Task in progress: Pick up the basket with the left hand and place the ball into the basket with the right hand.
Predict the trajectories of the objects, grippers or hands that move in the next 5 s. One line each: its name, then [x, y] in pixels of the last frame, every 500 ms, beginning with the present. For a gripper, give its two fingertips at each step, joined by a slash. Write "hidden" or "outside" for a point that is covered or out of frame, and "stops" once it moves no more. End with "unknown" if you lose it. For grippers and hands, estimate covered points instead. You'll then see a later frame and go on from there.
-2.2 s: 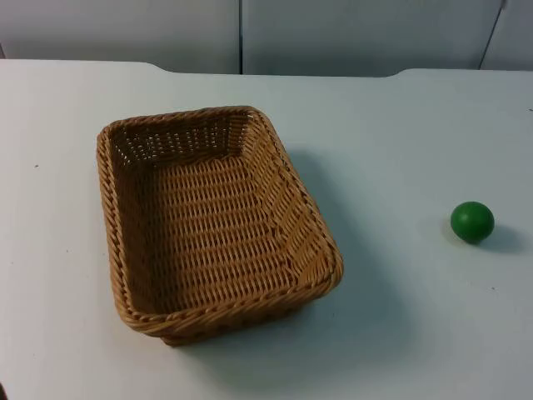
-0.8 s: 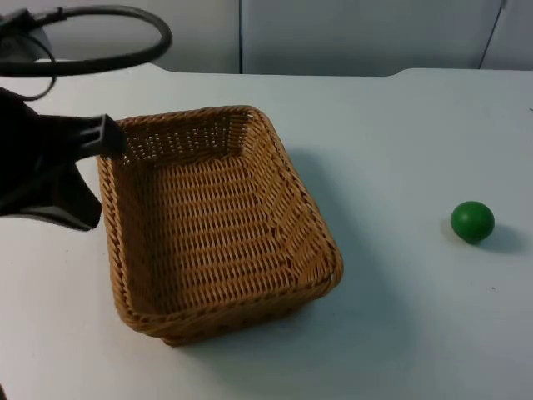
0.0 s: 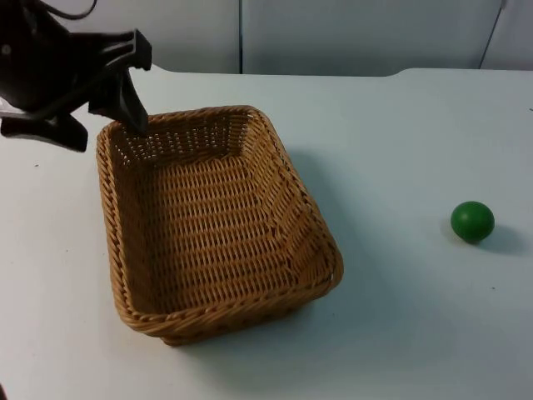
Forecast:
brown wicker basket: [213, 227] [213, 227] [213, 227] [210, 229] [198, 224] [182, 204] [178, 203] [181, 202] [190, 198] [197, 197] [196, 196]
robot's left gripper: [95, 141]/[145, 129] [80, 181]/[129, 172] [89, 225]/[136, 215] [127, 230]/[136, 226] [119, 212]/[129, 209] [109, 187]/[118, 183] [101, 193]/[110, 189] [104, 192]/[114, 187] [114, 192]/[123, 187] [122, 191]/[131, 186] [122, 191]/[131, 186]

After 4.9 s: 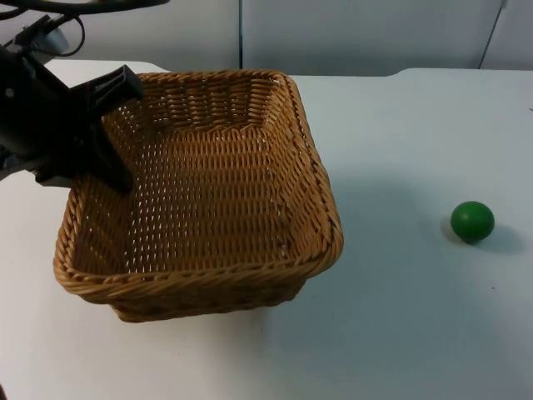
brown wicker basket: [197, 197] [195, 194] [193, 193] [193, 193] [194, 192] [196, 191] [201, 188] [206, 184] [212, 179] stops
green ball: [472, 222] [472, 222] [472, 222] [472, 222] [472, 220] [468, 212] [416, 185] [331, 145] [245, 106] [223, 135] [204, 163]
robot's left gripper: [122, 191]/[131, 186] [121, 190]/[131, 185] [120, 186]/[129, 181] [120, 186]/[129, 181] [120, 186]/[129, 181] [120, 186]/[129, 181] [124, 187]/[133, 182] [124, 187]/[133, 182] [137, 180]/[146, 174] [142, 176]/[150, 170] [142, 176]/[151, 170]
robot's right gripper: outside outside outside [471, 207]/[518, 205] [457, 225]/[502, 223] [449, 239]/[487, 238] [412, 132]/[442, 125] [229, 21]/[259, 14] [212, 112]/[240, 103] [209, 156]/[236, 147] [203, 147]/[238, 138]

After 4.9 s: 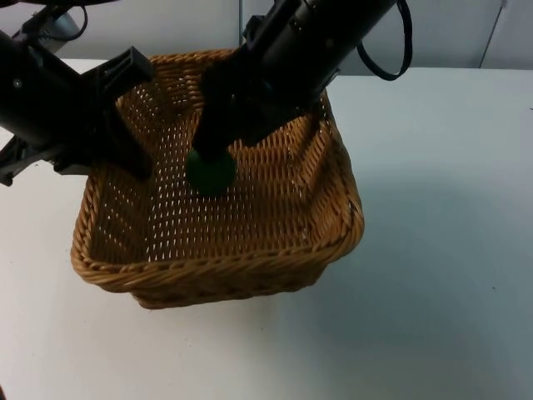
brown wicker basket: [214, 178] [215, 179] [206, 172] [205, 196] [204, 221] stops
green ball: [211, 171] [176, 132] [157, 118] [210, 163] [263, 208] [261, 211] stops
robot's left gripper: [142, 176]/[151, 170] [144, 178]/[153, 173] [135, 169]/[144, 164] [128, 210]/[136, 206] [129, 206]/[165, 190] [104, 207]/[143, 191] [96, 183]/[134, 166] [61, 90]/[61, 90] outside outside outside
robot's right gripper: [202, 150]/[237, 141] outside outside outside outside outside outside outside outside stops

